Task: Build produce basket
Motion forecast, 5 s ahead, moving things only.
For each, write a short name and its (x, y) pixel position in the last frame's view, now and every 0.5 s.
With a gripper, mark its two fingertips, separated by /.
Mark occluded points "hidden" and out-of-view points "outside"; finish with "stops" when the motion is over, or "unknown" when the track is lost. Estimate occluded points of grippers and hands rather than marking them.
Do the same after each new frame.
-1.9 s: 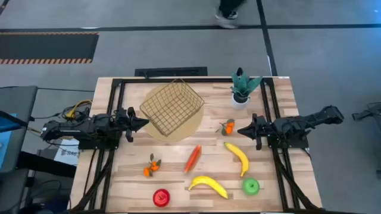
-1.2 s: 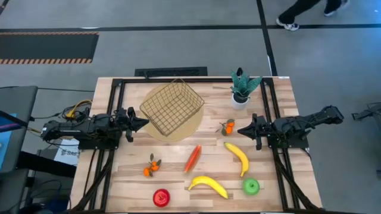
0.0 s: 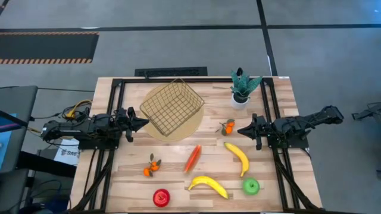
robot's left gripper: (149, 121)/(149, 121) (149, 121)/(149, 121) (149, 121)/(149, 121) (148, 117)/(148, 117) (130, 99)/(128, 105) stops
robot's right gripper: (237, 132)/(237, 131) (237, 132)/(237, 131) (239, 124)/(239, 123) (243, 117)/(243, 117) (246, 111)/(245, 109) (227, 120)/(230, 116) (215, 129)/(219, 124) (218, 130)/(222, 125) (215, 125)/(219, 119) (220, 126)/(226, 119) (220, 128)/(225, 122)

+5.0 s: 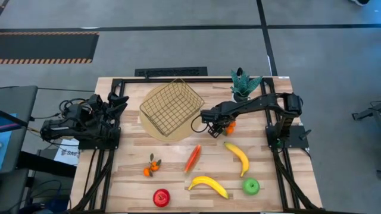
tangerine cluster with leaves: (229, 128) (232, 130) (226, 127) hidden hidden (187, 109) stops
robot's left gripper: (129, 97)/(127, 104) (129, 98)/(128, 104) (129, 98)/(128, 104) (129, 98)/(128, 104) (131, 99)/(130, 105) (131, 99)/(130, 105) (131, 99)/(130, 105) (131, 99)/(130, 105) (134, 102)/(133, 108) (148, 123)/(147, 126) (151, 141)/(151, 144)
robot's right gripper: (219, 128)/(225, 122) (224, 127)/(227, 125) (218, 123)/(218, 123) (184, 97)/(184, 97) (177, 98)/(177, 98) (179, 106)/(179, 106) (181, 109)/(182, 107) (181, 108)/(183, 105) (189, 110)/(194, 103) (202, 117)/(208, 109) (215, 129)/(219, 121)

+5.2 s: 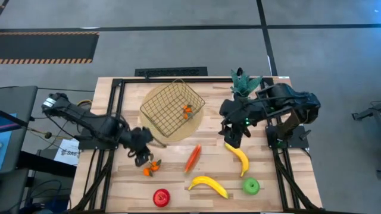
tangerine cluster with leaves: (152, 167) (152, 167) hidden hidden hidden hidden hidden hidden (155, 138) hidden hidden
robot's left gripper: (150, 153)/(150, 155) (149, 167)/(150, 169) (154, 165)/(156, 167) (154, 164)/(156, 168) (155, 157)/(159, 162) (156, 159)/(160, 164) (156, 158)/(159, 161) (162, 159)/(162, 159) (161, 119)/(161, 119) (172, 101)/(172, 101) (180, 101)/(180, 101)
robot's right gripper: (219, 135)/(222, 125) (221, 139)/(223, 129) (221, 140)/(223, 129) (222, 142)/(223, 131) (224, 146)/(225, 134) (224, 146)/(225, 134) (224, 145)/(224, 134) (223, 143)/(224, 132) (221, 139)/(223, 128) (218, 131)/(221, 120) (216, 128)/(220, 118)

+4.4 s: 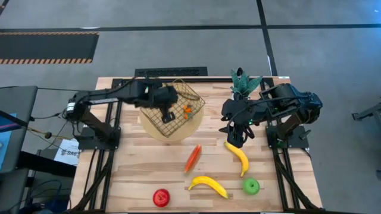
robot's left gripper: (170, 101)/(170, 101) (180, 100)/(180, 100) (182, 105)/(182, 105) (182, 105)/(182, 105) (183, 105)/(183, 106) (181, 101)/(182, 106) (160, 95)/(161, 100) (152, 96)/(154, 102) stops
robot's right gripper: (219, 132)/(222, 121) (216, 129)/(220, 119) (214, 128)/(218, 118) (214, 128)/(218, 118) (214, 128)/(218, 118) (219, 133)/(223, 125) (229, 152)/(234, 145) (245, 152)/(253, 147) (238, 154)/(247, 148) (236, 156)/(244, 151) (238, 155)/(243, 152)

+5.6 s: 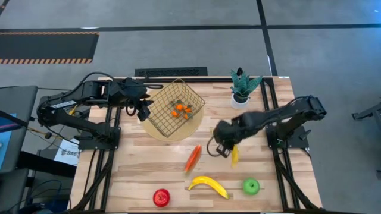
yellow banana: (229, 144) (204, 93) (177, 96) (170, 105) (170, 109) (167, 103) (174, 104) (176, 103) (179, 102) stops
robot's right gripper: (223, 143)/(226, 140) (199, 94)/(202, 90) (171, 96)/(173, 93) (167, 112)/(169, 108) (165, 109)/(166, 105) (162, 101)/(164, 97) (170, 103)/(172, 99) (172, 101)/(175, 98) (174, 103)/(176, 99) (176, 103)/(179, 99) (178, 98)/(181, 95)

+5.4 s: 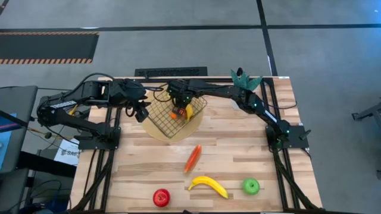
robot's left gripper: (147, 98)/(150, 103) (147, 98)/(150, 103) (147, 98)/(150, 103) (149, 108)/(152, 112) (146, 144)/(150, 148) (156, 178)/(158, 183) (156, 193)/(157, 198) (159, 193)/(159, 199) (161, 192)/(161, 198) (160, 197)/(160, 203) (164, 195)/(164, 201)
robot's right gripper: (179, 105)/(181, 102) (179, 109)/(182, 103) (184, 101)/(190, 91) (216, 96)/(225, 86) (229, 107)/(236, 95) (225, 113)/(231, 100) stops

